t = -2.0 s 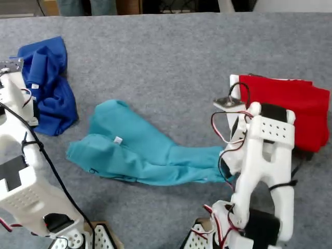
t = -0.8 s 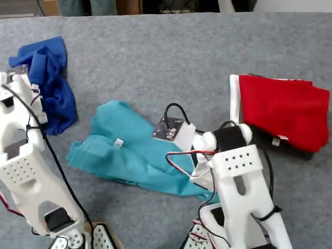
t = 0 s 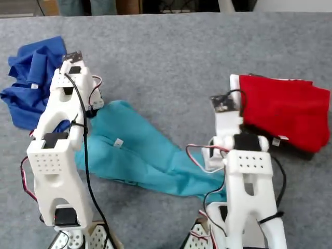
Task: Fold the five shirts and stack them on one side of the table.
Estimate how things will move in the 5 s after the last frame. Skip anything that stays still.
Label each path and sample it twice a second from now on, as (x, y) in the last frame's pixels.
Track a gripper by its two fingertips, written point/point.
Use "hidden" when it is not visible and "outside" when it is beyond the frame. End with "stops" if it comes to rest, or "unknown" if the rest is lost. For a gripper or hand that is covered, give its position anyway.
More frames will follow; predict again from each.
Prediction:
teal T-shirt: (141, 157) (143, 157) (143, 157) (143, 157) (143, 157) (142, 156) (141, 155) (143, 156) (143, 156) (143, 150) (143, 146)
left gripper: (83, 117)/(92, 115) (83, 117)/(91, 115) (82, 117)/(91, 115) (82, 117)/(91, 115) (82, 117)/(91, 115) (82, 117)/(90, 114) (80, 116)/(88, 114) (78, 121)/(86, 119) (77, 125)/(85, 122) (68, 127)/(76, 124) (65, 137)/(73, 135)
right gripper: (231, 167)/(215, 165) (229, 164)/(214, 161) (227, 164)/(214, 161) (229, 161)/(215, 158) (228, 161)/(215, 159) (228, 164)/(216, 161) (227, 163)/(220, 161) (228, 150)/(223, 149) (225, 138)/(220, 138) (218, 117)/(212, 117) (212, 110)/(206, 110)

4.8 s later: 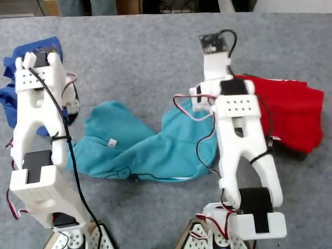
teal T-shirt: (144, 145) (143, 147) (143, 147) (143, 147) (143, 147) (142, 147) (141, 147) (140, 144) (135, 129) (133, 111) (143, 100)
left gripper: (62, 128)/(70, 125) (69, 145)/(80, 142) (70, 138)/(95, 134) (72, 144)/(93, 144) (72, 149)/(89, 150) (70, 148)/(91, 146) (72, 149)/(90, 148) (72, 145)/(79, 146) (55, 112)/(61, 113) (33, 91)/(37, 93) (0, 118)/(0, 120)
right gripper: (213, 102)/(208, 102) (210, 117)/(205, 118) (210, 117)/(205, 118) (210, 117)/(205, 118) (210, 117)/(205, 118) (210, 117)/(205, 118) (210, 117)/(205, 118) (211, 112)/(206, 112) (216, 85)/(210, 85) (233, 57)/(225, 56) (289, 27)/(278, 24)

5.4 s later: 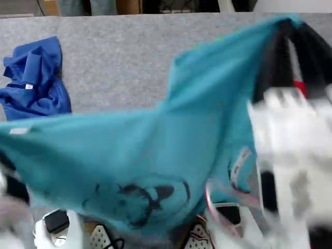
teal T-shirt: (153, 145) (140, 106) (134, 109) (137, 126) (137, 133) (136, 137) stops
left gripper: (0, 143)/(0, 145) (33, 71)/(38, 72) (41, 76)/(46, 75) (61, 128)/(65, 126) (62, 157)/(67, 156) (60, 169)/(65, 168) (58, 176)/(68, 173) (44, 172)/(56, 168) (20, 163)/(34, 159) (33, 149)/(47, 145) (55, 134)/(70, 129)
right gripper: (296, 23)/(284, 21) (195, 3)/(188, 3) (190, 26)/(184, 26) (198, 79)/(193, 80) (211, 121)/(206, 121) (221, 155)/(215, 155) (223, 165)/(215, 167) (222, 159)/(211, 164) (219, 149)/(204, 158) (205, 156)/(191, 164) (189, 167)/(177, 173)

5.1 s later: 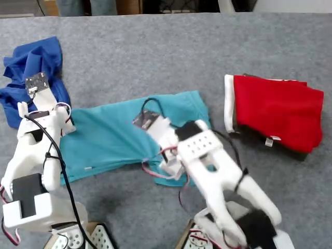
left gripper: (59, 131)/(74, 126) (59, 130)/(74, 125) (59, 130)/(74, 125) (59, 130)/(74, 125) (58, 130)/(73, 125) (56, 131)/(71, 125) (55, 131)/(70, 126) (55, 131)/(69, 126) (53, 133)/(68, 128) (52, 134)/(67, 129) (51, 135)/(66, 130)
right gripper: (185, 169)/(174, 175) (201, 164)/(187, 173) (201, 177)/(189, 184) (197, 184)/(191, 187) (205, 179)/(199, 182) (212, 157)/(203, 161) (205, 107)/(193, 111) (203, 94)/(195, 96) (203, 117)/(193, 117) (204, 136)/(196, 137) (206, 153)/(199, 154)

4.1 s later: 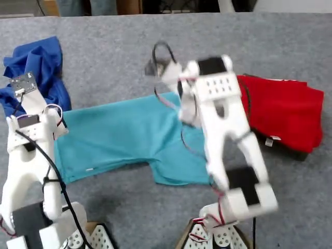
teal T-shirt: (137, 139) (136, 138) (134, 137) (133, 136) (131, 135) stops
right gripper: (203, 123)/(192, 123) (205, 140)/(196, 140) (207, 156)/(200, 157) (206, 164)/(201, 165) (196, 138)/(191, 139) (188, 119)/(182, 121) (191, 135)/(182, 137) (179, 145)/(171, 148) (165, 141)/(158, 143) (170, 124)/(164, 128) (176, 132)/(169, 136)

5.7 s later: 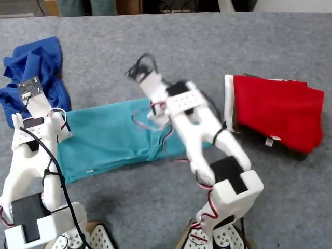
teal T-shirt: (129, 133) (129, 133) (129, 133) (129, 133) (129, 133) (129, 133) (129, 133) (129, 133) (129, 134) (116, 139) (105, 143)
left gripper: (56, 136)/(71, 131) (56, 136)/(71, 131) (56, 136)/(71, 131) (56, 136)/(71, 131) (56, 136)/(71, 131) (56, 136)/(71, 131) (49, 141)/(68, 133) (43, 146)/(66, 135) (46, 158)/(66, 151) (40, 166)/(50, 163) (32, 162)/(39, 159)
right gripper: (168, 122)/(161, 125) (165, 126)/(159, 129) (163, 130)/(157, 134) (161, 128)/(155, 131) (174, 133)/(167, 136) (163, 144)/(157, 147) (175, 130)/(168, 133) (186, 115)/(179, 119) (194, 121)/(186, 126) (196, 126)/(188, 130) (202, 114)/(193, 119)

